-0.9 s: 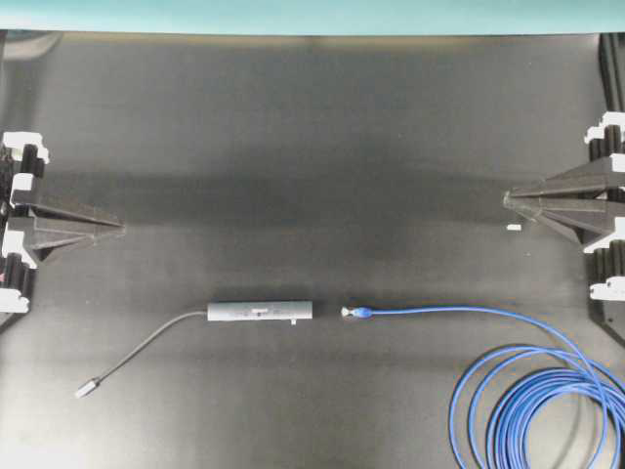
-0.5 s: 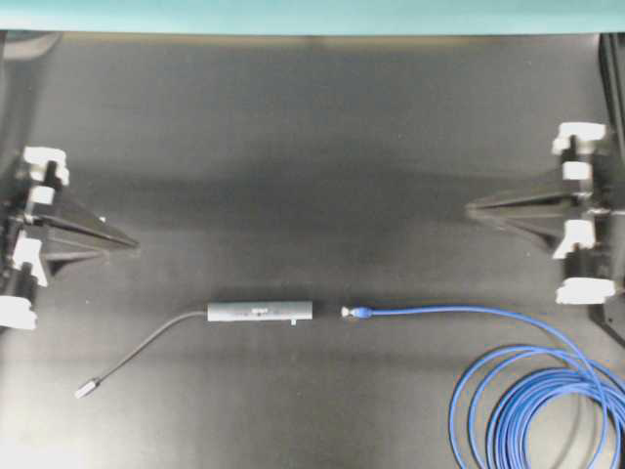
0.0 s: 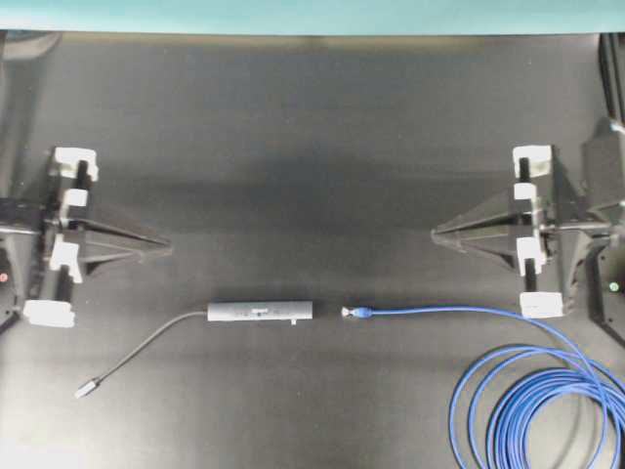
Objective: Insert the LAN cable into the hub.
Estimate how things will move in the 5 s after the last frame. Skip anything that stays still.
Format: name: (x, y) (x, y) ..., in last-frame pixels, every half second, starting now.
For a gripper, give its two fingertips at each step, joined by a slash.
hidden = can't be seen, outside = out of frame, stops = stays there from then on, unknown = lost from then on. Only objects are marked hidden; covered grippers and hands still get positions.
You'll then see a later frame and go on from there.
left gripper: (172, 243)/(172, 250) (222, 229)/(220, 285) (241, 249)/(239, 303) (260, 270)/(259, 321) (279, 290)/(278, 339) (283, 290)/(286, 314) (279, 295)/(279, 320) (273, 294)/(273, 319) stops
right gripper: (432, 232)/(432, 238) (421, 219)/(420, 277) (412, 227)/(410, 283) (403, 236)/(400, 290) (394, 244)/(391, 296) (394, 246)/(392, 296) (391, 265)/(389, 314) (373, 289)/(371, 335) (363, 286)/(361, 330) (360, 291)/(358, 328) (362, 303)/(361, 321)

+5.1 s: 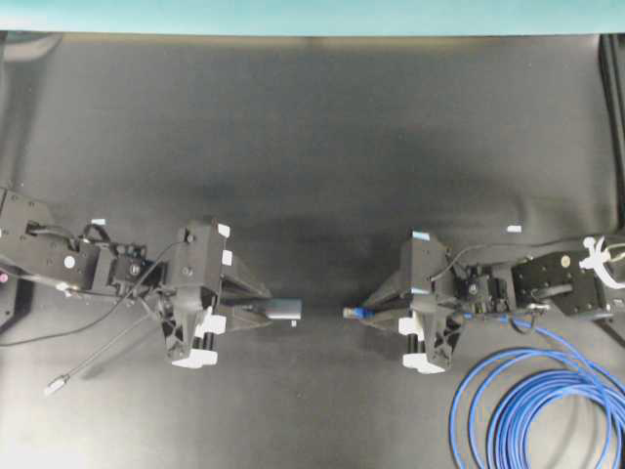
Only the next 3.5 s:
grey USB hub: (249, 308) (249, 307) (251, 306) (253, 305) (256, 304) (262, 303) (267, 302) (270, 302)
blue LAN cable plug: (358, 313) (364, 322) (353, 319) (338, 312) (322, 306) (324, 307) stops
left gripper: (271, 296)/(271, 321) (272, 295)/(272, 321) (274, 294)/(275, 320) (277, 293)/(277, 319) (279, 292)/(280, 318) (285, 293)/(285, 318) (291, 293)/(289, 319) (295, 293)/(292, 320)
right gripper: (362, 306)/(362, 320) (368, 316)/(368, 329) (357, 312)/(357, 326) (341, 305)/(341, 320) (326, 298)/(325, 314) stops

